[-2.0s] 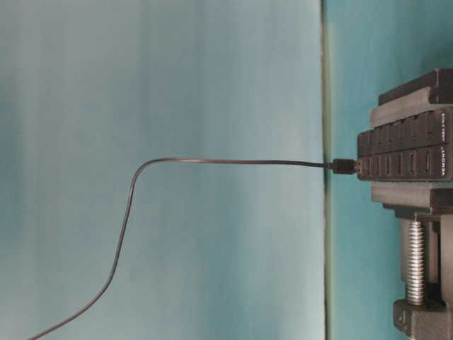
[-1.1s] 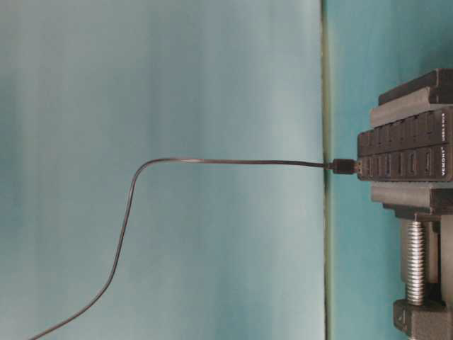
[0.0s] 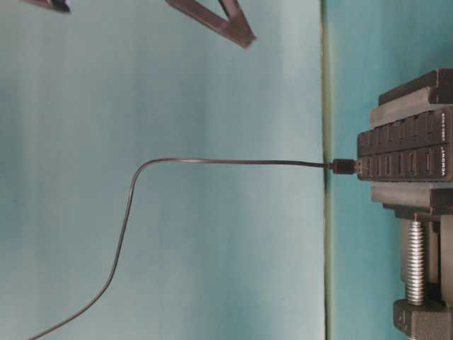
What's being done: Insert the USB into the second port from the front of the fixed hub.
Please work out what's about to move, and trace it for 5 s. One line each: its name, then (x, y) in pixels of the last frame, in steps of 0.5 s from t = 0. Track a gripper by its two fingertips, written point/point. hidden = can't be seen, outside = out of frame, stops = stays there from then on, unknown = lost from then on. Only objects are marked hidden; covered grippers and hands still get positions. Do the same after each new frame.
black USB plug with cable: (346, 166) (346, 166) (346, 166) (346, 166) (346, 166) (346, 167) (346, 167) (346, 167) (346, 168) (339, 169) (307, 171)
black robot gripper: (251, 43)/(248, 45) (290, 90)/(287, 92) (316, 134)/(313, 135) (322, 137)/(318, 139) (333, 144)/(317, 142) (342, 152)/(319, 147) (344, 161)/(327, 157) (347, 169)/(336, 167) (345, 171)/(341, 169) (338, 171)/(334, 169) (305, 174)/(301, 172)

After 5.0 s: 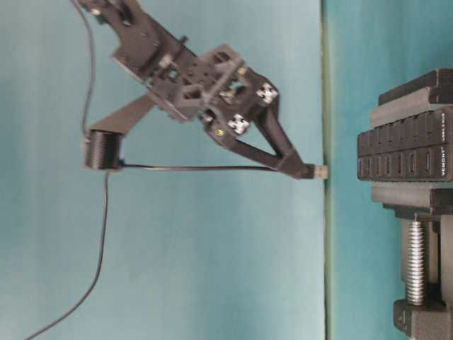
black USB plug with cable: (307, 171) (297, 171) (298, 167) (321, 167) (344, 167) (364, 166) (373, 166) (382, 165) (386, 163) (387, 154) (388, 154)
black robot gripper: (305, 174)/(302, 172) (294, 174)/(291, 172) (295, 171)/(292, 169) (318, 171)/(314, 169) (341, 171)/(337, 169) (362, 171)/(356, 169) (371, 171)/(365, 169) (380, 171)/(374, 169) (386, 166)/(379, 165) (388, 155)/(381, 155) (388, 155)/(382, 154)

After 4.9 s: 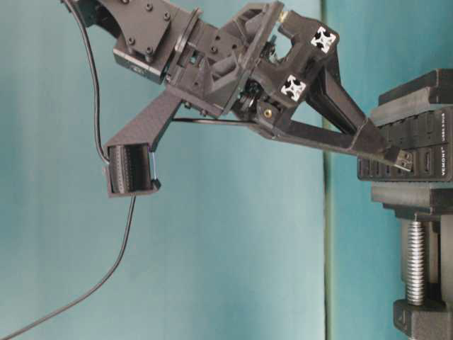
black USB plug with cable: (387, 153) (389, 159) (394, 164) stops
black robot gripper: (387, 153)/(381, 153) (393, 161)/(386, 160) (402, 168)/(395, 166) (405, 168)/(397, 166) (407, 168)/(400, 166) (409, 168)/(401, 166) (421, 159)/(385, 157) (414, 152)/(371, 152) (371, 127)/(334, 133) (337, 101)/(306, 114) (317, 82)/(290, 98)

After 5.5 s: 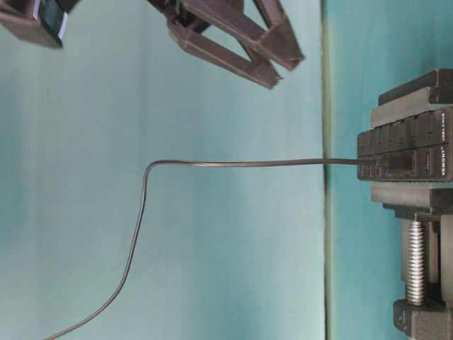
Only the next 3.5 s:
black robot gripper: (298, 64)/(275, 84) (289, 63)/(269, 83) (288, 64)/(268, 84) (297, 63)/(276, 83) (304, 63)/(282, 83) stops

